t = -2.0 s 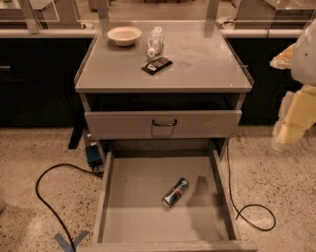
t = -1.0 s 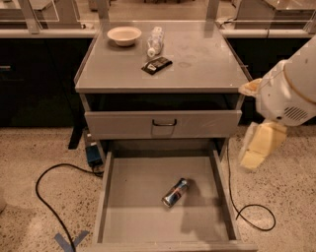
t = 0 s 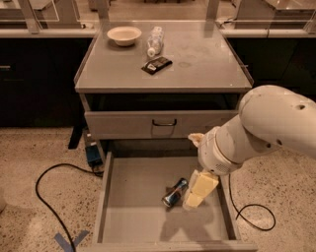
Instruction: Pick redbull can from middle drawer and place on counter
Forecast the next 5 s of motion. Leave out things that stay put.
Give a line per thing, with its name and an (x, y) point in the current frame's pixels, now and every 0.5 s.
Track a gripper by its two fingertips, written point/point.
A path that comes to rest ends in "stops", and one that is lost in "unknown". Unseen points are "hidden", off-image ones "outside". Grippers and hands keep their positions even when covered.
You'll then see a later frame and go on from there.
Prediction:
robot gripper with yellow fingers: (189, 136)/(188, 208) (193, 140)/(189, 207) (196, 144)/(191, 206) (197, 150)/(190, 206) (190, 157)/(184, 207) (181, 166)/(180, 214) (180, 165)/(179, 215) (178, 165)/(177, 216) (176, 164)/(177, 216) (170, 162)/(174, 210) (166, 158)/(170, 203)

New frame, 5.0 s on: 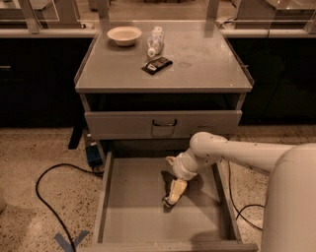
robot gripper with yellow fingers: (166, 158)/(170, 203) (170, 159)/(174, 204) (171, 161)/(175, 205) (170, 166)/(174, 209) (167, 171)/(172, 213) (166, 176)/(171, 214) (165, 181)/(169, 215) (165, 185)/(169, 211) (166, 179)/(170, 215) (168, 175)/(173, 218) (170, 174)/(177, 218)

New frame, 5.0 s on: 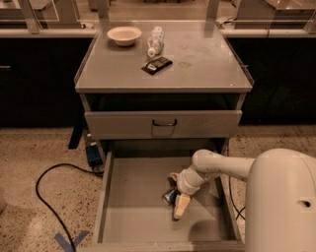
Red Bull can: (176, 191) (176, 192) (176, 192) (176, 192) (176, 192) (176, 192) (176, 191) (175, 191) (174, 191) (169, 201) (179, 199)
robot gripper with yellow fingers: (170, 174)/(177, 218) (167, 169)/(178, 211) (163, 166)/(179, 208) (165, 169)/(179, 210) (166, 173)/(178, 209) (166, 179)/(175, 207) (166, 186)/(172, 205) (166, 186)/(172, 204) (166, 187)/(171, 203) (159, 194)/(166, 214) (166, 190)/(175, 215)

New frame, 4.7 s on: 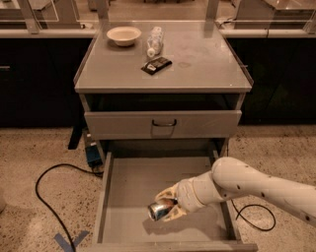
Red Bull can: (167, 207) (185, 195) (220, 164) (248, 136) (242, 134) (219, 113) (193, 95) (175, 85) (177, 71) (180, 50) (185, 27)
robot gripper with yellow fingers: (156, 199)/(163, 220) (172, 185)/(181, 213) (205, 152)/(213, 184) (232, 124)/(239, 157) (227, 122)/(233, 156) (205, 102)/(212, 131) (183, 84)/(188, 110) (167, 74)/(170, 97) (169, 60)/(173, 84) (174, 38)/(177, 64) (176, 14)/(180, 41)

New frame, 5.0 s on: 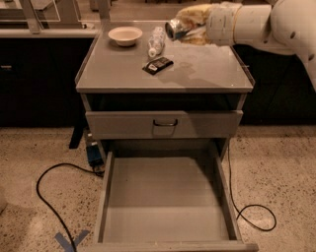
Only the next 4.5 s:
Red Bull can: (185, 27) (183, 21) (183, 29) (188, 42) (204, 53) (211, 64) (219, 74) (206, 69) (192, 71) (192, 71)
robot gripper with yellow fingers: (176, 14)/(180, 41) (174, 9)/(177, 35) (175, 18)/(177, 42) (183, 31)/(182, 55) (202, 42)/(197, 65) (208, 53)/(203, 76) (214, 64)/(209, 86) (203, 58)/(198, 80) (190, 60)/(185, 82) (190, 59)/(185, 81)

